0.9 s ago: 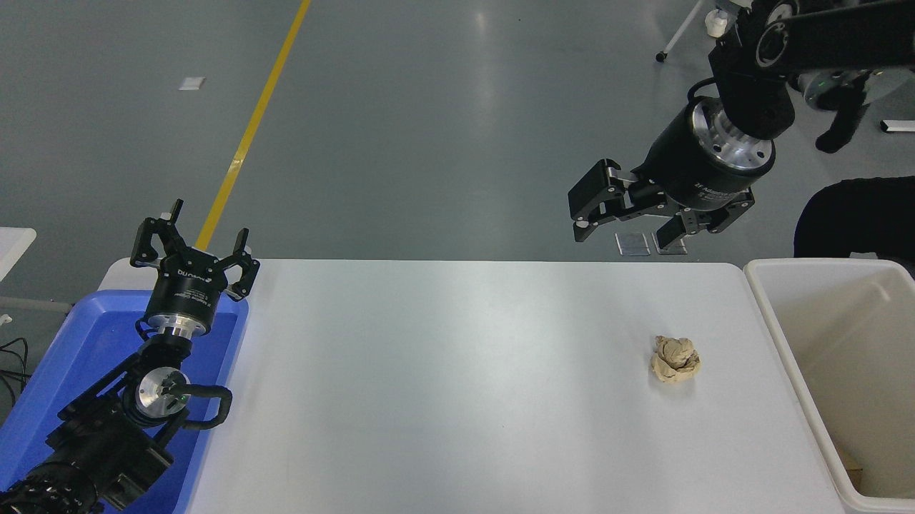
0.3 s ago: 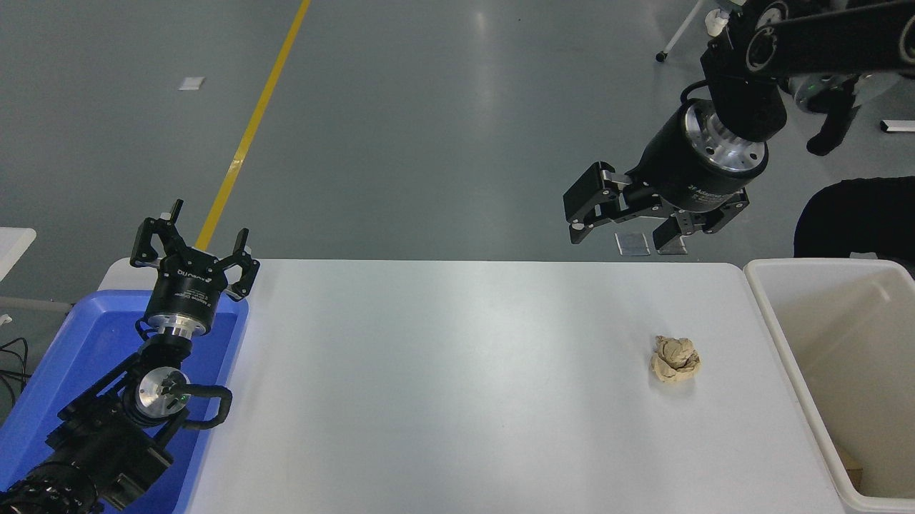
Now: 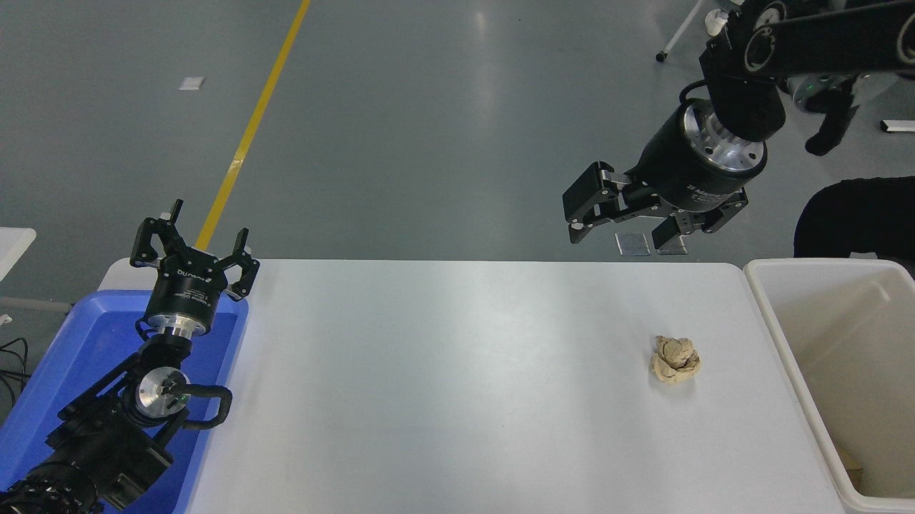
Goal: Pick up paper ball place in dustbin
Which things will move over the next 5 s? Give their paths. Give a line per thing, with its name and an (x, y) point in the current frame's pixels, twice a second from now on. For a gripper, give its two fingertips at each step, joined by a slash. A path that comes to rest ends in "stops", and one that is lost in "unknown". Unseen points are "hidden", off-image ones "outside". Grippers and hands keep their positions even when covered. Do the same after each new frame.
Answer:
crumpled brown paper ball: (675, 360) (675, 360) (675, 360) (675, 360) (675, 360) (675, 360) (675, 360) (675, 360) (675, 360) (685, 365) (705, 351)
robot's right gripper: (580, 238)/(657, 245) (581, 238)/(658, 244) (583, 235)/(660, 241) (579, 237)/(656, 240) (587, 229)/(663, 236) (607, 260)/(677, 269) (649, 273)/(711, 284) (676, 310)/(734, 324) (663, 339)/(717, 358) (694, 356)/(698, 357) (708, 358)/(708, 358)

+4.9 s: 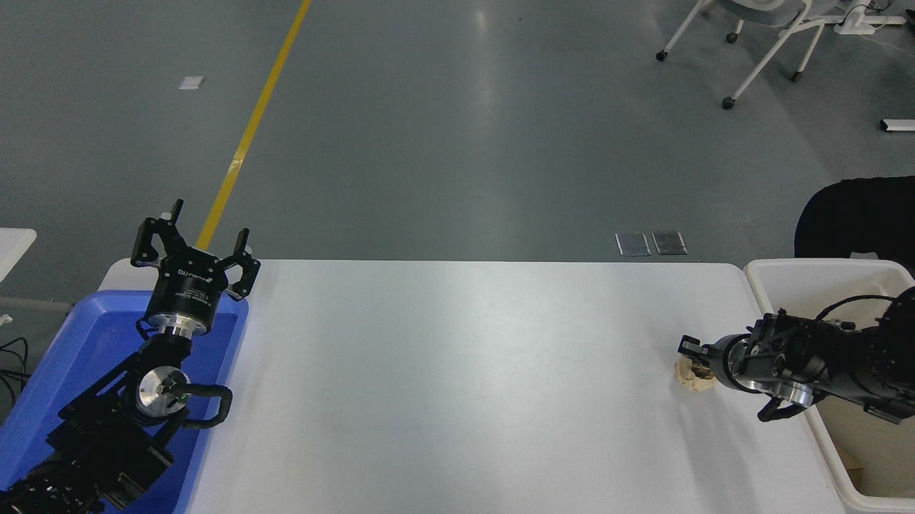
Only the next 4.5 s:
crumpled brown paper ball: (698, 370) (736, 276) (770, 193) (810, 155) (887, 180) hidden (914, 351) (876, 381) hidden hidden
robot's right gripper: (704, 361)/(704, 361) (741, 287)/(741, 287) (779, 181)/(779, 181) (803, 137)/(803, 137) (907, 158)/(907, 158) outside outside outside (912, 314)/outside (873, 269)/(881, 325)

